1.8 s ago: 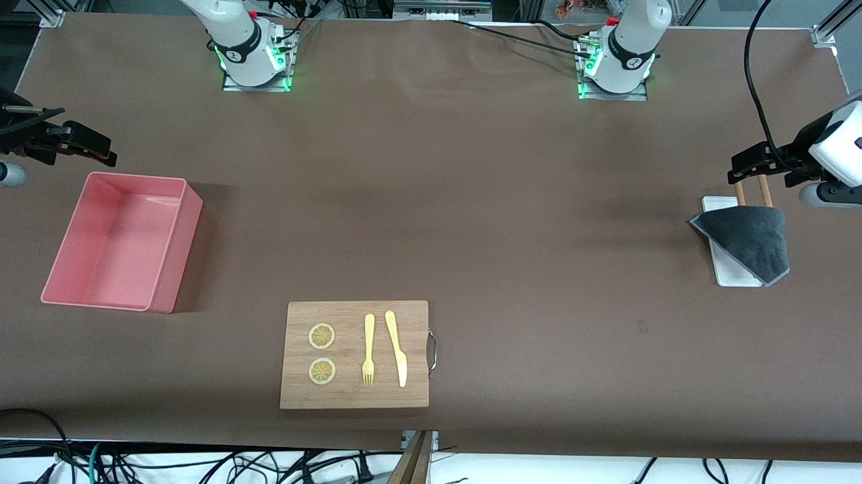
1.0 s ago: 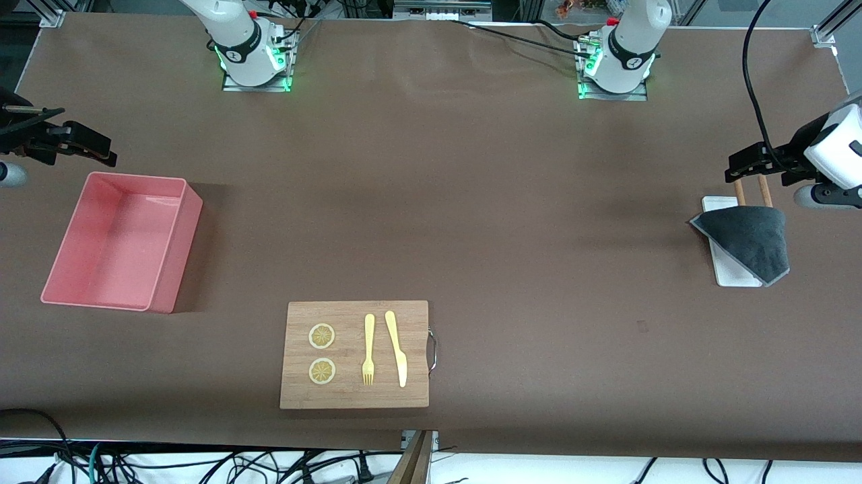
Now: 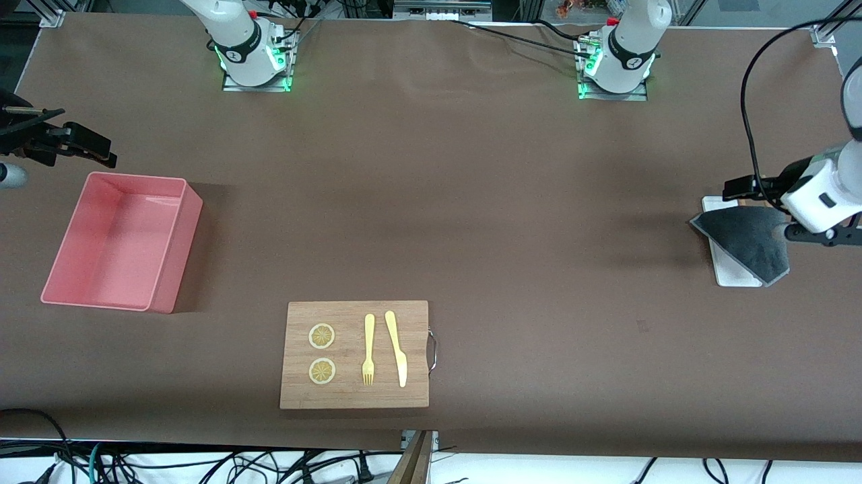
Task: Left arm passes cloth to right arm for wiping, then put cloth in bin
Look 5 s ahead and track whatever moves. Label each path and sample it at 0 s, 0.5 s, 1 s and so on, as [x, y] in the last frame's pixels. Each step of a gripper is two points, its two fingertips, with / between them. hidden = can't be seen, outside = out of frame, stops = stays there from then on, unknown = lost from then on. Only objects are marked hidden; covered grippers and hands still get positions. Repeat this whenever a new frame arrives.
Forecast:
grey and pink cloth: [749, 239] [749, 239] [749, 239] [749, 239] [748, 239] [748, 239] [739, 246] [654, 236] [549, 207] [500, 199] [473, 201]
robot's left gripper: [727, 196]/[776, 199] [755, 231]/[797, 250] [759, 262]/[789, 293] [754, 262]/[781, 288] [757, 269]/[767, 279] [765, 277]/[765, 278] [758, 264]/[759, 264] [693, 226]/[694, 227] [561, 174]/[562, 174] [468, 163]/[469, 164] [431, 166]/[432, 166]
robot's right gripper: [56, 161]/[112, 163] [56, 161]/[111, 163] [56, 161]/[111, 163] [55, 160]/[110, 162] [54, 160]/[110, 162] [53, 159]/[109, 161] [52, 159]/[108, 161] [56, 161]/[111, 163] [90, 179]/[140, 180] [142, 193]/[186, 200] [218, 199]/[260, 211]

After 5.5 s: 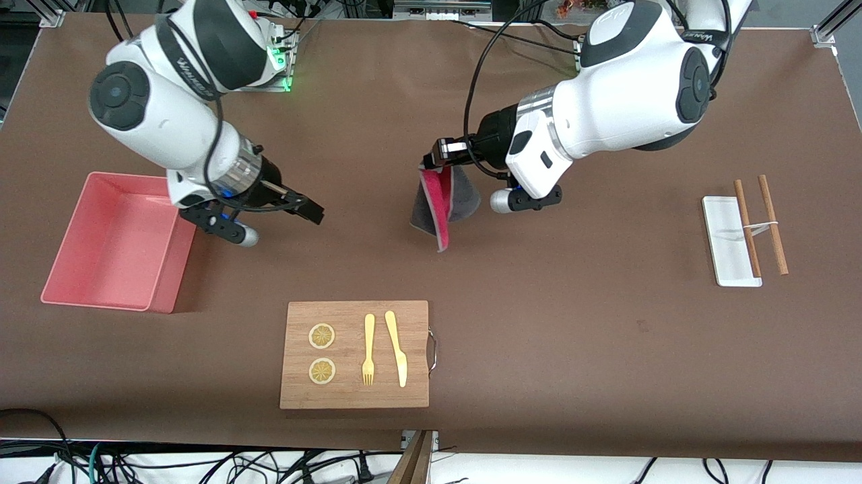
grey and pink cloth: [443, 203] [426, 197] [409, 191] [405, 189] [408, 191] [410, 189] [413, 186] [415, 183] [418, 183] [420, 191] [387, 195]
robot's left gripper: [425, 160]/[426, 160] [387, 147]/[388, 147] [386, 147]/[387, 147] [390, 152]/[391, 152] [392, 153]/[393, 153] [391, 149]/[392, 149] [393, 149]/[394, 149] [394, 150]/[395, 150] [396, 150]/[397, 150] [399, 145]/[415, 145] [399, 142]/[438, 142]
robot's right gripper: [281, 203]/[319, 220] [319, 203]/[352, 224] [346, 199]/[371, 225] [363, 185]/[383, 214] [373, 174]/[391, 204] [388, 167]/[403, 192] [400, 160]/[407, 171] [404, 164]/[404, 165] [402, 167]/[402, 168] [401, 169]/[402, 170] [396, 172]/[397, 172]

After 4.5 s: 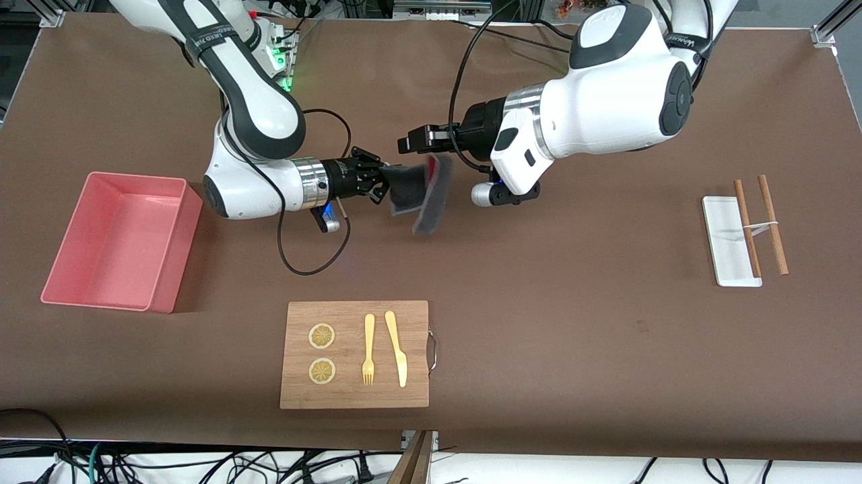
grey and pink cloth: [420, 191] [387, 196] [386, 201] [383, 205] [387, 208] [400, 211] [413, 214] [388, 218] [341, 223] [303, 225] [293, 225]
robot's left gripper: [399, 144]/[416, 144] [399, 142]/[438, 142] [470, 149]/[508, 152] [550, 168]/[598, 173] [637, 189]/[689, 189] [676, 196]/[733, 191] [678, 200]/[734, 195] [690, 202]/[745, 196] stops
robot's right gripper: [401, 169]/[402, 170] [396, 172]/[396, 173] [373, 178]/[373, 178] [364, 181]/[365, 182] [379, 188]/[380, 189] [414, 189]/[414, 190] [411, 200]/[411, 201] [360, 221]/[360, 222] [300, 229]/[301, 229] [254, 232]/[255, 232] [256, 236]/[257, 236]

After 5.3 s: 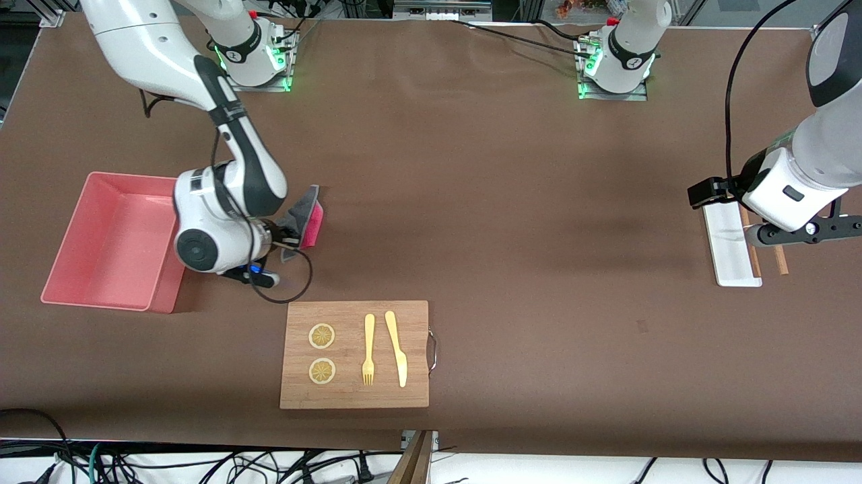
grey and pink cloth: [300, 223] [345, 219] [389, 215] [397, 214] [363, 222] [317, 230] [265, 231] [192, 221] [110, 192] [86, 191] [108, 212]
robot's right gripper: [288, 231]/[288, 232] [349, 223]/[350, 223] [403, 215]/[403, 216] [390, 226]/[390, 226] [328, 237]/[328, 237] [270, 237]/[271, 238] [240, 234]/[241, 234] [162, 196]/[163, 196] [65, 172]/[66, 172] [38, 178]/[39, 178] [59, 213]/[60, 213]

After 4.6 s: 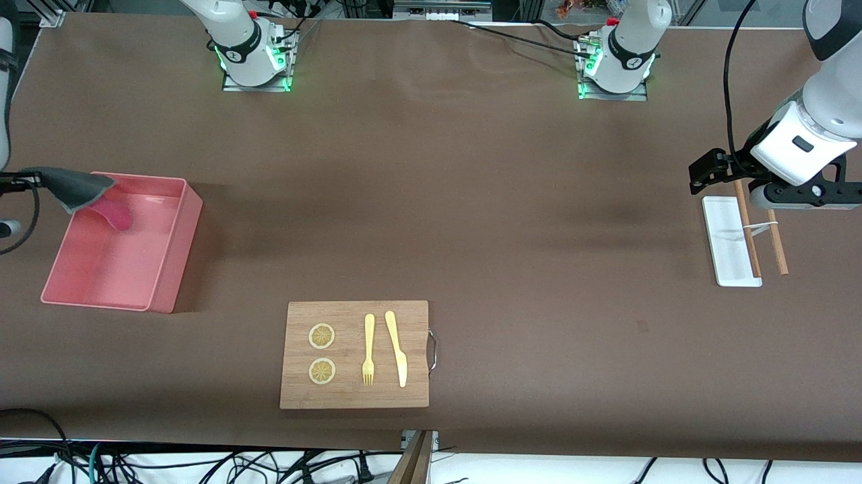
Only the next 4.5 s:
grey and pink cloth: [89, 194] [112, 216] [131, 234] [135, 236] stops
robot's right gripper: [42, 184]/[43, 184] [65, 219]/[66, 219] [103, 238]/[104, 238] [115, 252]/[116, 252] [107, 263]/[126, 260] [58, 246]/[102, 239] [52, 233]/[99, 224] [70, 207]/[121, 205] [50, 181]/[107, 179] [40, 152]/[101, 150]

